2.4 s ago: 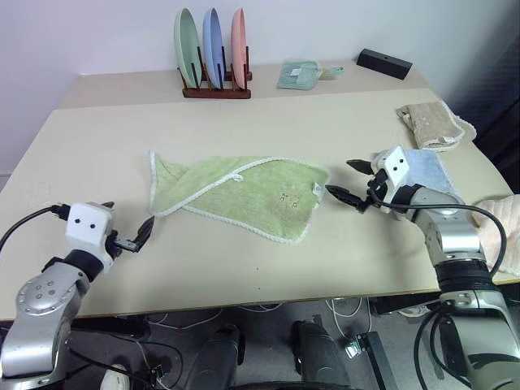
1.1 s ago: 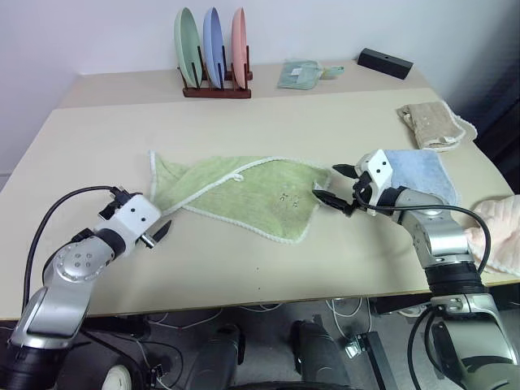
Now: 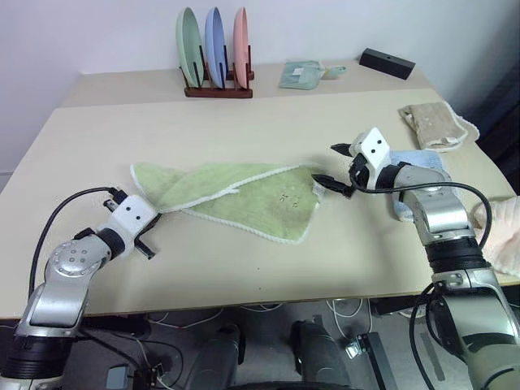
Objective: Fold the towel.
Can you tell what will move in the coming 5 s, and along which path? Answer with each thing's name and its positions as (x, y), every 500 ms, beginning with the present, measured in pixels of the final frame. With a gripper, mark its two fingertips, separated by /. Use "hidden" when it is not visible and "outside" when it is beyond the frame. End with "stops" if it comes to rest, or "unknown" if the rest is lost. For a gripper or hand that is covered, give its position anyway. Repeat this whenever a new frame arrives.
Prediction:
green towel: (237, 197) (234, 197) (231, 197) (224, 175) (209, 120) (200, 95) (222, 176) (231, 211) (230, 208) (230, 205) (231, 203)
left gripper: (151, 207)/(162, 214) (150, 218)/(155, 221) (146, 220)/(149, 223) (128, 186)/(131, 189) (85, 102)/(88, 104) (59, 79)/(63, 82) (87, 186)/(91, 189) (116, 213)/(119, 216) (124, 202)/(127, 205) (119, 196)/(130, 202) (129, 191)/(154, 205)
right gripper: (311, 175)/(330, 147) (307, 182)/(325, 153) (306, 179)/(324, 155) (308, 151)/(324, 135) (324, 78)/(332, 68) (333, 53)/(340, 45) (343, 154)/(348, 146) (334, 189)/(338, 183) (328, 185)/(332, 178) (325, 183)/(330, 174) (323, 184)/(331, 170)

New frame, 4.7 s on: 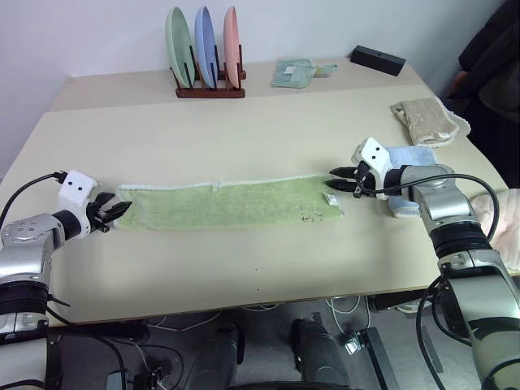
green towel: (230, 204) (231, 203) (232, 203) (244, 201) (287, 195) (266, 202) (264, 203) (264, 203) (265, 203) (265, 203) (247, 200)
left gripper: (115, 193)/(132, 202) (151, 195)/(174, 210) (204, 204)/(223, 224) (235, 208)/(253, 230) (234, 205)/(252, 226) (232, 201)/(251, 221) (227, 205)/(247, 223) (205, 214)/(228, 227) (187, 223)/(213, 223) (193, 201)/(198, 194) (181, 186)/(184, 181)
right gripper: (323, 182)/(329, 171) (321, 186)/(329, 176) (317, 190)/(323, 190) (333, 189)/(336, 194) (365, 177)/(367, 179) (289, 202)/(296, 195) (287, 202)/(303, 183) (289, 192)/(294, 186) (280, 198)/(293, 177) (271, 197)/(286, 159) (270, 205)/(286, 167)

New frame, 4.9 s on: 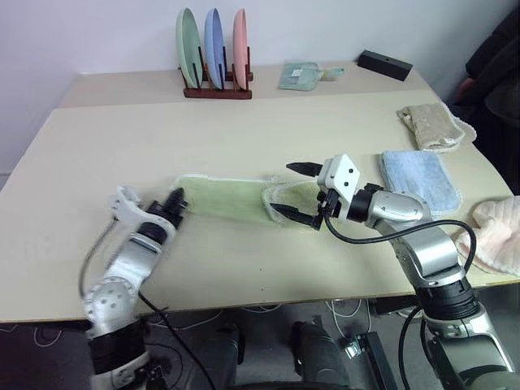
green towel: (253, 202) (221, 193) (236, 202) (236, 203) (236, 203) (237, 204) (240, 204) (249, 199) (88, 198) (47, 208) (41, 214)
left gripper: (180, 193)/(182, 188) (186, 158)/(190, 154) (266, 213)/(271, 213) (202, 162)/(218, 168) (217, 194)/(220, 196) (190, 199)/(207, 197) (194, 210)/(211, 201) (221, 205)/(227, 200) (79, 207)/(80, 202) (21, 234)/(16, 226) (105, 189)/(136, 197)
right gripper: (269, 204)/(285, 166) (274, 207)/(289, 171) (279, 211)/(296, 178) (287, 188)/(292, 177) (244, 197)/(246, 193) (250, 200)/(260, 175) (255, 213)/(268, 173) (259, 224)/(271, 182) (260, 228)/(271, 187) (266, 221)/(278, 185) (291, 197)/(312, 169)

